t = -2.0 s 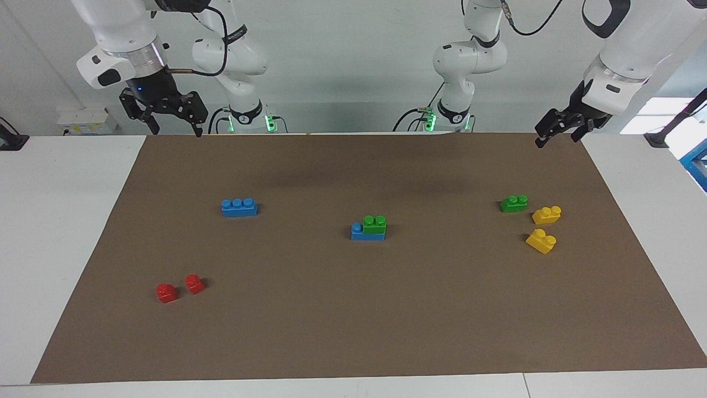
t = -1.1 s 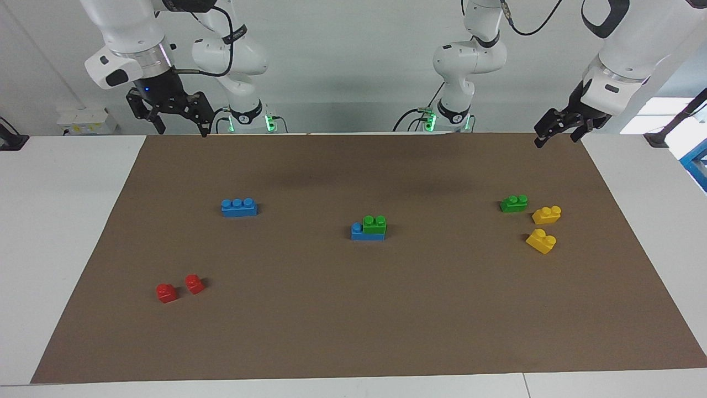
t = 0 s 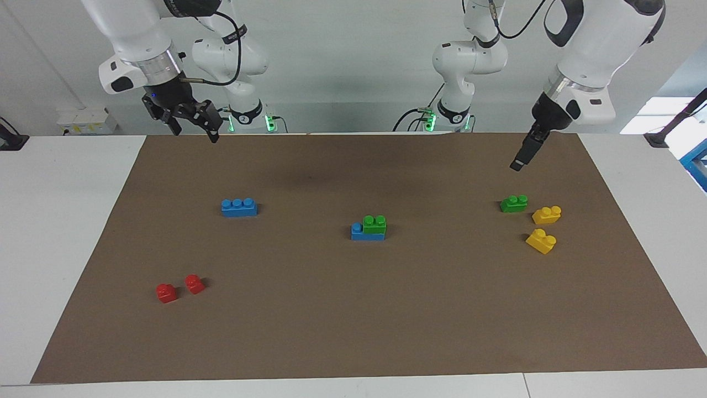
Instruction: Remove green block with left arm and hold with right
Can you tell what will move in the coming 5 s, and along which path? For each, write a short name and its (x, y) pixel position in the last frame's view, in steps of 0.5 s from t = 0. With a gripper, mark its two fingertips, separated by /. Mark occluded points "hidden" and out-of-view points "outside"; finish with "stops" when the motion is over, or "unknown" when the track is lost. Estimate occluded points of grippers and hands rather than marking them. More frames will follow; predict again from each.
robot's left gripper: (519, 166)/(531, 145) (466, 174)/(464, 148) (430, 190)/(422, 164) (410, 216)/(400, 189) (396, 227)/(386, 201) (390, 233)/(380, 208) (387, 235)/(377, 210) stops
robot's right gripper: (177, 133)/(212, 139) (247, 156)/(265, 175) (295, 183)/(306, 206) (315, 197)/(323, 221) (328, 204)/(333, 228) (341, 207)/(344, 231) (350, 209)/(354, 232) (351, 207)/(356, 231) (351, 211)/(355, 235) (351, 217)/(355, 241) (355, 220)/(359, 242)

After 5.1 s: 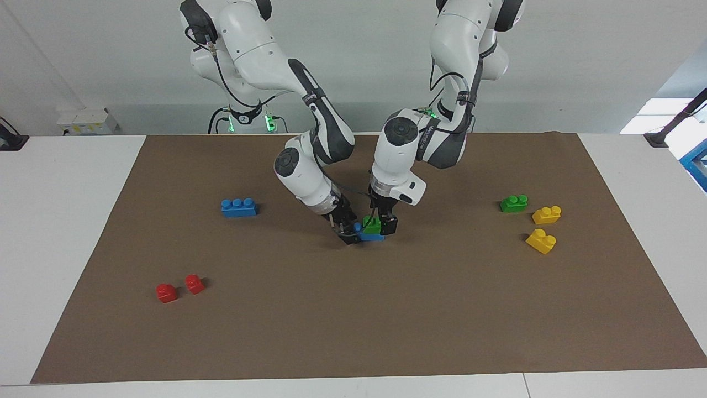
green block: (373, 224) (374, 218) (374, 219) (373, 219) (374, 217) (382, 214) (428, 206) (473, 213) (490, 215) (494, 219) (494, 222)
long blue block: (368, 232) (369, 228) (369, 228) (370, 229) (370, 229) (370, 229) (370, 228) (362, 231) (305, 239) (249, 243) (241, 242)
robot's left gripper: (384, 234)/(374, 209) (384, 234)/(374, 209) (385, 234)/(375, 209) (384, 232)/(375, 210) (379, 225)/(376, 216) (386, 218)/(382, 209) (435, 212)/(433, 202) (477, 221)/(478, 211) (496, 222)/(499, 213) (496, 227)/(500, 219) (496, 230)/(500, 222)
robot's right gripper: (356, 221)/(359, 242) (359, 229)/(360, 237) (360, 229)/(361, 238) (360, 229)/(361, 238) (360, 229)/(361, 238) (360, 229)/(361, 238) (360, 229)/(361, 238) (355, 232)/(355, 242) (284, 243)/(284, 254) (238, 245)/(238, 256) (228, 244)/(227, 254)

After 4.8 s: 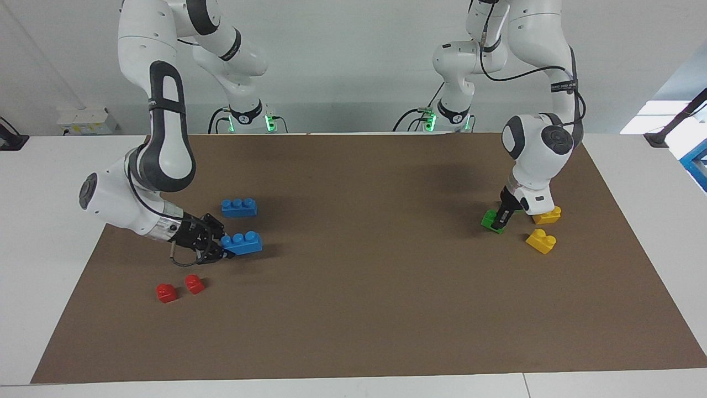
robot's left gripper: (496, 229)/(499, 222) (494, 232)/(501, 219) (506, 228)/(518, 208) (529, 201)/(551, 185) (537, 160)/(566, 151) (542, 134)/(578, 130) stops
robot's right gripper: (227, 245)/(226, 255) (231, 243)/(231, 253) (233, 244)/(232, 254) (234, 242)/(233, 252) (234, 240)/(232, 252) (230, 232)/(228, 255) (211, 220)/(210, 247) (186, 200)/(194, 221) (147, 162)/(180, 166) (136, 147)/(174, 149) (138, 155)/(176, 157)

